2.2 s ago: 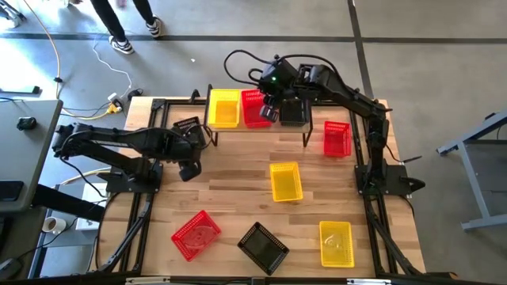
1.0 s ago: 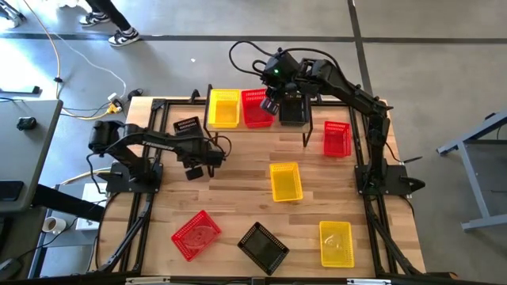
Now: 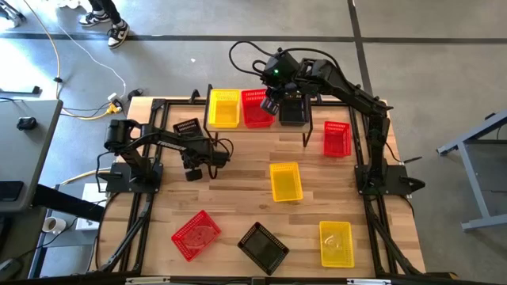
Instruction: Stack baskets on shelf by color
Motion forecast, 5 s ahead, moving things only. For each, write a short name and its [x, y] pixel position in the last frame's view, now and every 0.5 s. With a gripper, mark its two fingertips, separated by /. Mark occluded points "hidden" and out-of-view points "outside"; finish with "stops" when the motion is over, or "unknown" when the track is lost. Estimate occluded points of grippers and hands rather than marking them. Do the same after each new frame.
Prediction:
black plastic basket: [190, 135] [194, 141] [192, 149] [192, 158] [196, 167] [200, 174] [205, 168] [209, 165] [214, 176] [217, 186] [217, 192]
robot's left gripper: [186, 154]/[186, 158] [187, 160]/[187, 161] [182, 166]/[182, 166] [175, 177]/[175, 177] [175, 188]/[175, 188] [182, 187]/[182, 187] [186, 178]/[186, 178] [189, 167]/[189, 167] [194, 172]/[194, 172] [198, 183]/[198, 183] [198, 184]/[197, 184]
robot's right gripper: [267, 92]/[269, 87] [266, 92]/[269, 87] [258, 99]/[262, 95] [252, 115]/[255, 111] [248, 130]/[252, 126] [246, 143]/[249, 139] [243, 146]/[247, 142] [241, 143]/[246, 137] [244, 160]/[241, 150] [248, 176]/[241, 168] [246, 190]/[238, 185]

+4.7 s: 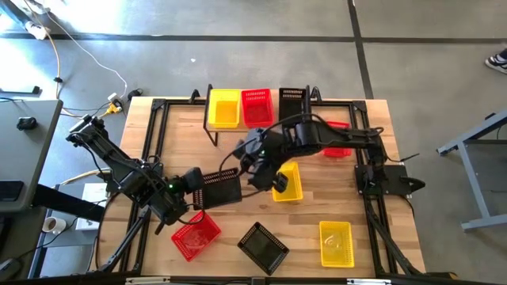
black plastic basket: [217, 189] [216, 193] [215, 196] [214, 196] [212, 196] [227, 183] [243, 167] [261, 141] [274, 104] [288, 83] [294, 92]
robot's left gripper: [198, 184]/[198, 184] [198, 185]/[197, 185] [197, 187]/[196, 187] [198, 188]/[197, 188] [202, 182]/[197, 186] [206, 170]/[201, 178] [207, 160]/[204, 169] [207, 143]/[205, 153] [204, 132]/[204, 142] [201, 124]/[202, 134] [204, 119]/[205, 129]
robot's right gripper: [247, 183]/[239, 176] [245, 194]/[236, 189] [241, 196]/[237, 194] [238, 200]/[237, 200] [238, 204]/[238, 204] [245, 204]/[245, 204] [256, 186]/[256, 186] [264, 161]/[264, 161] [273, 125]/[273, 125] [293, 104]/[293, 104] [302, 114]/[302, 114]

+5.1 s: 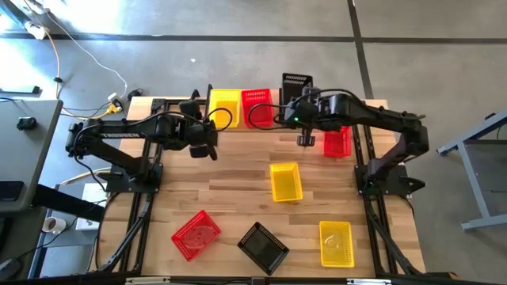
black plastic basket: [295, 94] [292, 98] [295, 99] [294, 100] [295, 103] stops
robot's right gripper: [298, 116]/[298, 116] [293, 119]/[293, 119] [296, 118]/[296, 118] [296, 118]/[296, 118] [295, 117]/[296, 114] [293, 120]/[294, 116] [292, 123]/[293, 119] [290, 122]/[291, 118] [291, 125]/[292, 121] [291, 128]/[292, 125] [285, 134]/[285, 130]

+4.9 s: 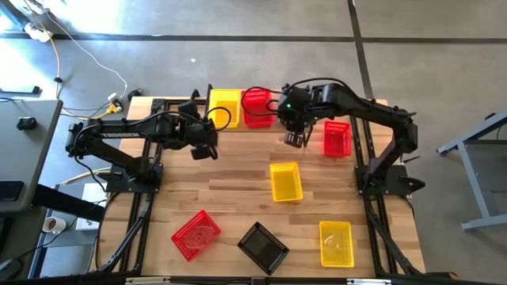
yellow plastic basket: [286, 181] [286, 181] [286, 181] [286, 181] [287, 182] [282, 184] [265, 172] [248, 154] [238, 145] [232, 144] [231, 143]
robot's left gripper: [203, 121]/[206, 131] [207, 142]/[209, 152] [210, 154]/[211, 164] [211, 162]/[211, 173] [211, 163]/[211, 173] [214, 164]/[214, 175] [218, 172]/[218, 183] [230, 172]/[229, 184] [231, 166]/[230, 176] [231, 161]/[231, 171] [231, 159]/[231, 164]
robot's right gripper: [286, 128]/[287, 124] [288, 158]/[289, 155] [292, 178]/[295, 176] [297, 182]/[300, 181] [297, 179]/[300, 178] [295, 179]/[295, 179] [276, 170]/[276, 170] [263, 147]/[263, 147] [251, 139]/[251, 139] [246, 138]/[246, 138] [246, 140]/[246, 140]

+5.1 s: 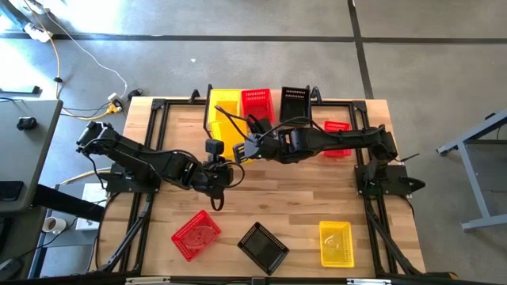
yellow plastic basket: [231, 142] [233, 140] [231, 134] [223, 113] [224, 100] [225, 101] stops
robot's left gripper: [231, 160]/[231, 163] [231, 161]/[231, 161] [227, 154]/[227, 155] [218, 134]/[218, 134] [217, 118]/[217, 118] [218, 117]/[218, 117] [220, 120]/[220, 120] [219, 116]/[219, 119] [216, 110]/[215, 121] [213, 112]/[214, 123] [211, 110]/[213, 120]
robot's right gripper: [246, 140]/[246, 140] [246, 137]/[249, 135] [253, 122]/[260, 117] [268, 114]/[273, 106] [276, 108]/[281, 99] [277, 102]/[283, 94] [278, 101]/[284, 94] [278, 103]/[284, 97] [289, 113]/[296, 108] [307, 127]/[313, 120] [321, 151]/[325, 144]

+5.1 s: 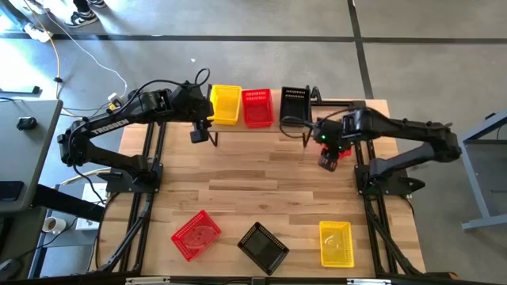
robot's right gripper: [323, 154]/[326, 147] [329, 160]/[332, 152] [331, 161]/[335, 154] [331, 163]/[334, 156] [332, 160]/[335, 155] [335, 155]/[335, 155] [334, 154]/[334, 154] [332, 156]/[332, 156] [333, 156]/[337, 150] stops

